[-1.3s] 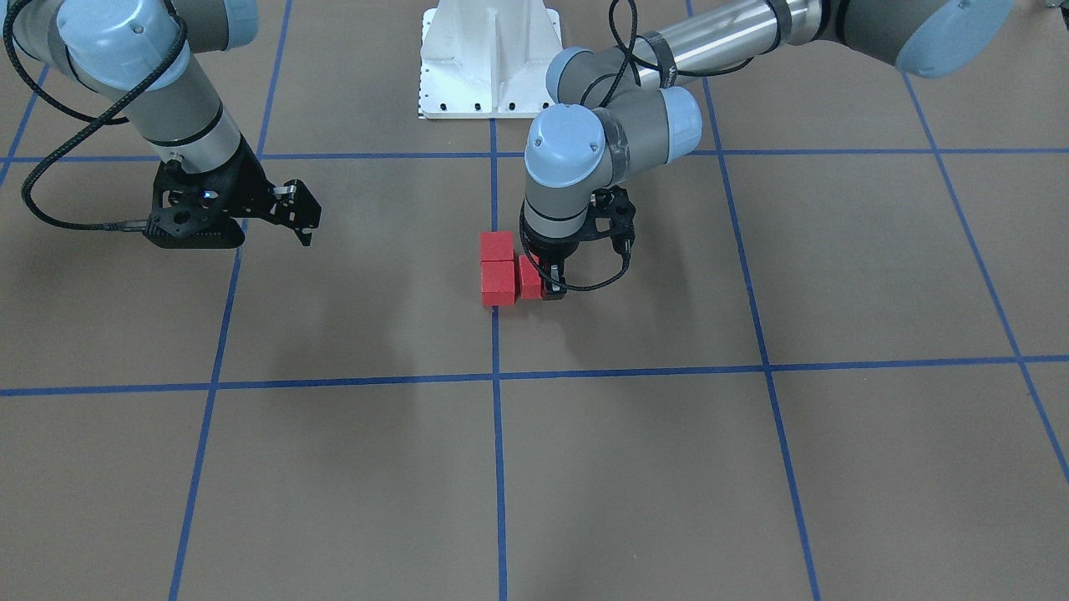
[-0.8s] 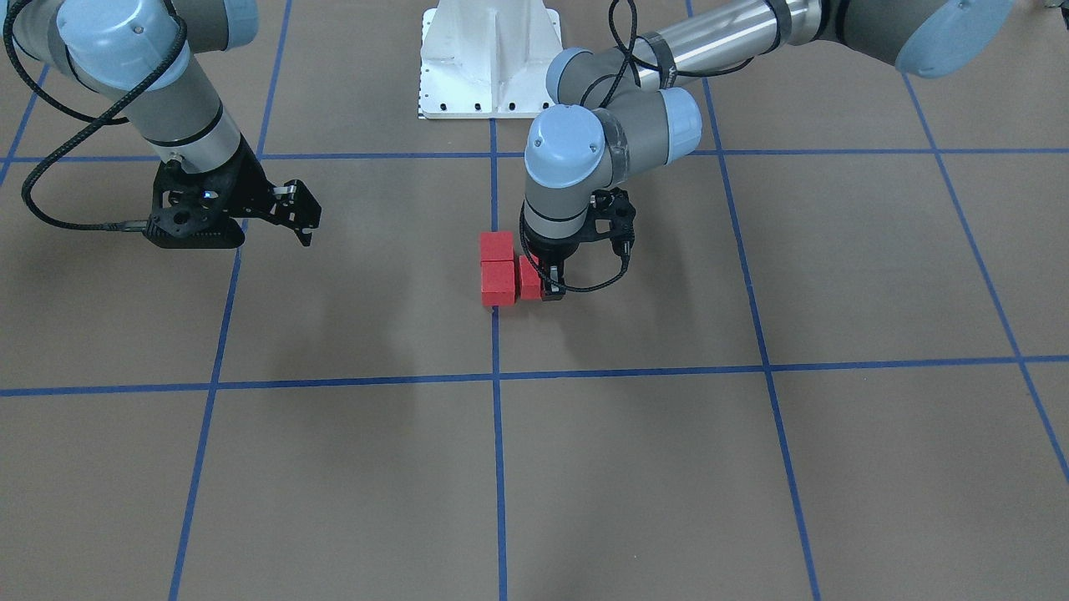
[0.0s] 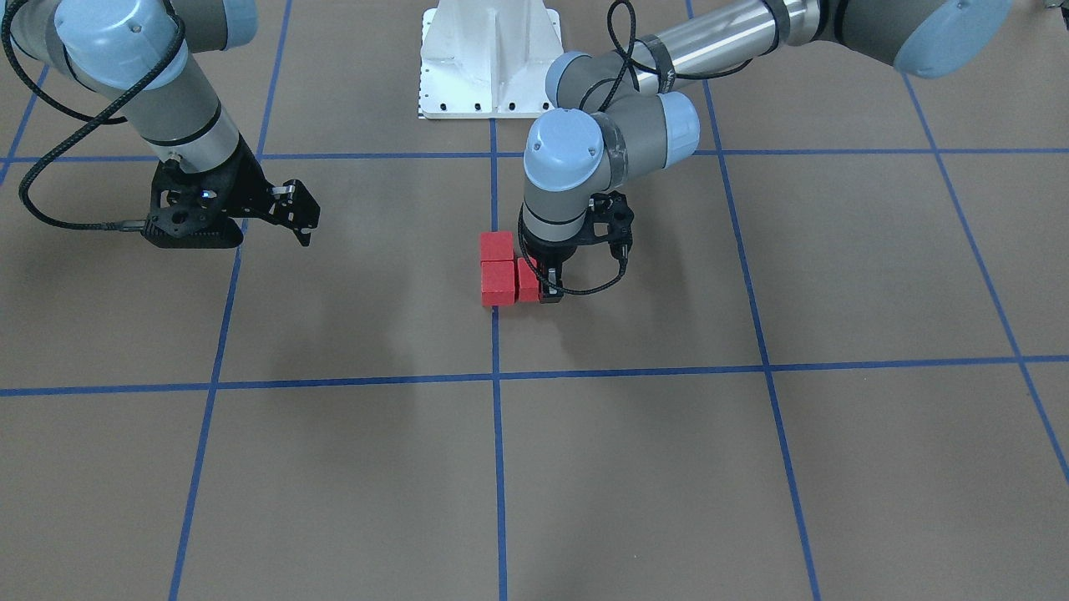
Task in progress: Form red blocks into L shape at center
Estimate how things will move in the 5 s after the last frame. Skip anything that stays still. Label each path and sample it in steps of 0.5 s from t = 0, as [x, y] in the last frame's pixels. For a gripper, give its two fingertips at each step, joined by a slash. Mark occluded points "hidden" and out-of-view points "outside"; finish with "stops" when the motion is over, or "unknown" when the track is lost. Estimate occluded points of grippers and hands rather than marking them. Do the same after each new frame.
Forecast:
robot's left gripper: [542, 268]/[545, 298] [540, 270]/[543, 299] [541, 270]/[543, 300] [540, 270]/[542, 300] [539, 270]/[541, 300] [540, 265]/[543, 305] [536, 258]/[540, 309] [539, 237]/[540, 289] [662, 180]/[646, 225] [854, 188]/[814, 218] [1037, 198]/[983, 210]
robot's right gripper: [307, 241]/[239, 240] [307, 241]/[239, 240] [307, 240]/[240, 240] [307, 240]/[240, 240] [307, 240]/[240, 240] [307, 240]/[240, 240] [307, 240]/[240, 240] [306, 241]/[238, 240] [245, 258]/[173, 255] [64, 260]/outside outside

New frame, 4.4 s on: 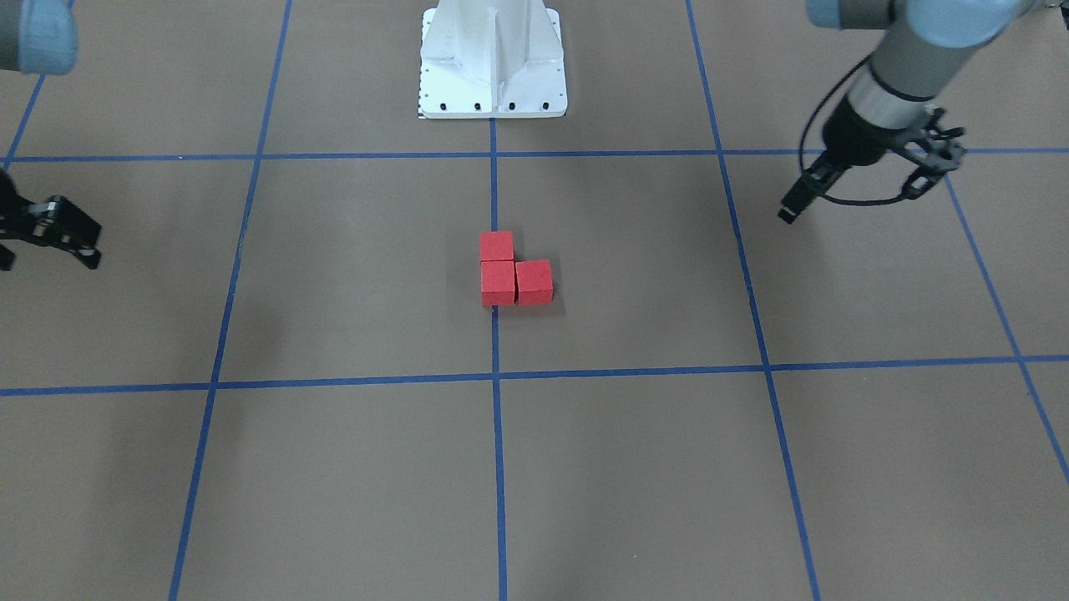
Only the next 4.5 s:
robot's left gripper: [822, 188]/[786, 220] [1014, 196]/[962, 210] outside/[1049, 209] outside outside outside outside outside stops
robot's right gripper: [94, 261]/[15, 263] outside outside outside outside outside outside outside outside outside

